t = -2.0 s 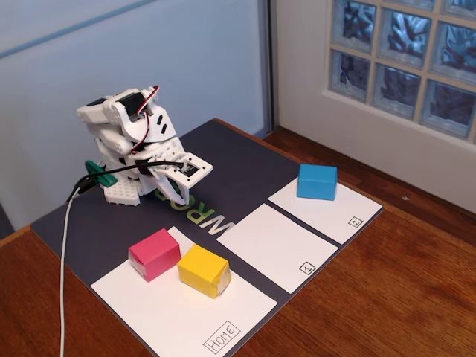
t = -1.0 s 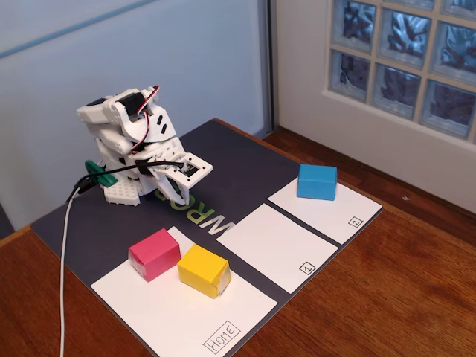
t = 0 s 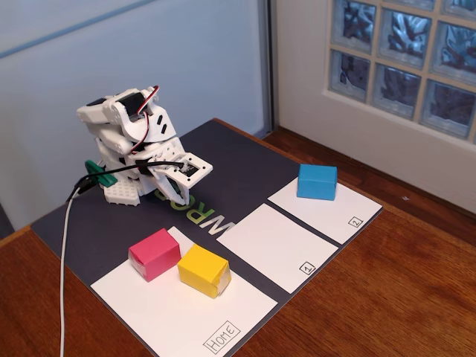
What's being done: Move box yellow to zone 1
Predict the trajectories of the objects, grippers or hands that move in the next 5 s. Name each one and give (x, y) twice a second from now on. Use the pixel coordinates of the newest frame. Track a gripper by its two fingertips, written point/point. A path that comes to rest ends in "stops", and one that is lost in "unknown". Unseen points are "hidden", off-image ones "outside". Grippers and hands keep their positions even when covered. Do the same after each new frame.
gripper: (176, 207)/(176, 207) (177, 207)/(177, 207) (180, 202)/(180, 202) (184, 190)/(184, 190) (171, 207)/(171, 207) (179, 232)/(179, 232) (194, 247)/(181, 266) (210, 241)/(195, 264) (215, 252)/(201, 273) (213, 252)/(192, 283) (212, 256)/(187, 290)

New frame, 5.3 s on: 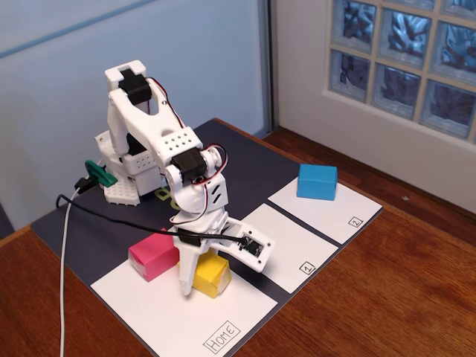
yellow box: (204, 271) (202, 260) (202, 218) (222, 217) (244, 217) (268, 219) (268, 223) (268, 228) stops
gripper: (213, 262)/(188, 294) (210, 254)/(196, 270) (210, 214)/(195, 229) (235, 194)/(220, 208) (255, 214)/(239, 227) (278, 212)/(265, 226) (278, 226)/(265, 239) (274, 230)/(253, 251) (277, 227)/(254, 250) (285, 212)/(263, 238) (280, 178)/(262, 198)

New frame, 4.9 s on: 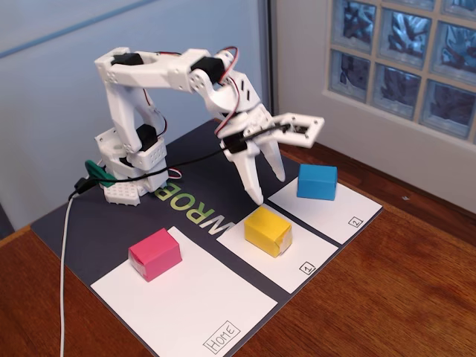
gripper: (283, 181)/(264, 205) (258, 175)/(253, 180) (213, 179)/(213, 179) (183, 181)/(183, 181) (181, 190)/(180, 191) (178, 199)/(176, 200) (179, 210)/(177, 211) stops

